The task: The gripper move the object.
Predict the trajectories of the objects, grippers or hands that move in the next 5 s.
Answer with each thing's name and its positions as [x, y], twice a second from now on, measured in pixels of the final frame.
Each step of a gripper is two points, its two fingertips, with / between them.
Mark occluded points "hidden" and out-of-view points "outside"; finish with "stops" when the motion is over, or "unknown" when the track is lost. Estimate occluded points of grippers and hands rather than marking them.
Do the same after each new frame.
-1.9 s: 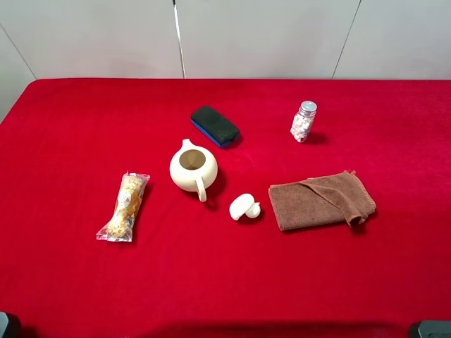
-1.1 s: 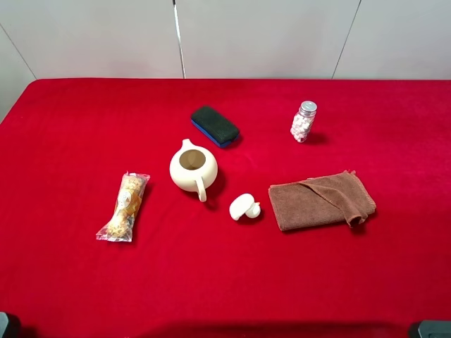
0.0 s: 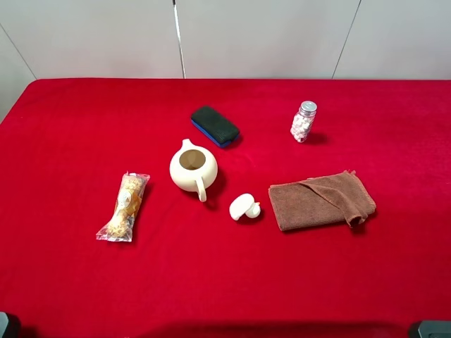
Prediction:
black robot gripper: outside outside [440, 79]/[450, 67] [356, 74]/[434, 45] [270, 79]/[334, 48] [230, 98]/[289, 73] [206, 118]/[261, 99] [194, 139]/[245, 121] [188, 154]/[235, 136] [186, 163]/[233, 145] [190, 165]/[235, 147]

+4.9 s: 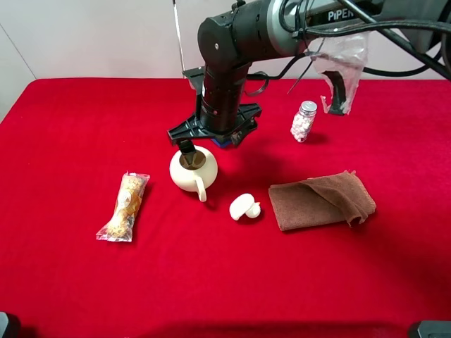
cream ceramic teapot: [194, 169] [194, 169] [195, 169] [199, 170] [202, 169] [203, 164] [206, 154] [217, 137] [228, 120] [253, 96] [294, 76]
black robot gripper: [190, 165]/[235, 146] [192, 168]/[237, 151] [197, 171]/[236, 157] [209, 169]/[227, 164] [216, 169]/[223, 166] [218, 163]/[225, 160] [222, 152]/[229, 149] [235, 134]/[243, 131] [247, 116]/[256, 113] [273, 92]/[282, 90] [314, 76]/[322, 76]

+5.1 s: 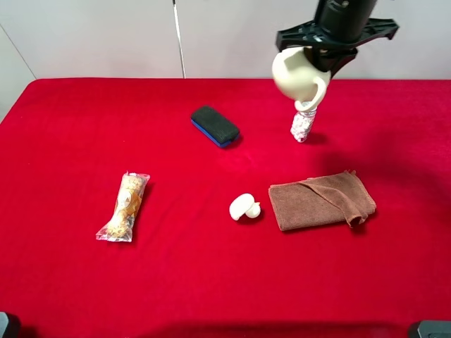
cream ceramic teapot: [301, 73] [330, 70] [359, 67] [369, 78] [362, 97] [358, 112] [353, 119] [350, 121] [346, 123] stops
black robot gripper: [321, 73]/[329, 74] [350, 70]/[357, 71] [378, 67]/[385, 68] [386, 77]/[393, 78] [378, 95]/[384, 97] [372, 110]/[379, 112] [366, 117]/[374, 119] [360, 119]/[377, 121] [349, 118]/[391, 118] [355, 107]/[403, 104] [362, 96]/[415, 91]

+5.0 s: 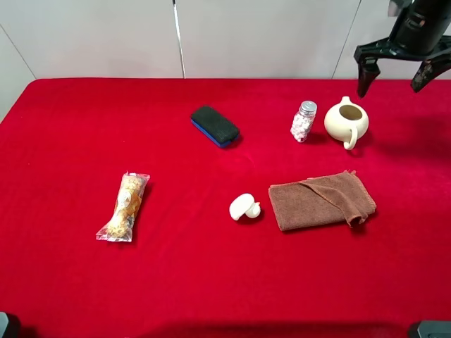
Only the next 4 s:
black robot gripper: [362, 96]/[415, 91] [380, 84]/[431, 79] [399, 71]/[447, 66] outside outside outside outside outside outside

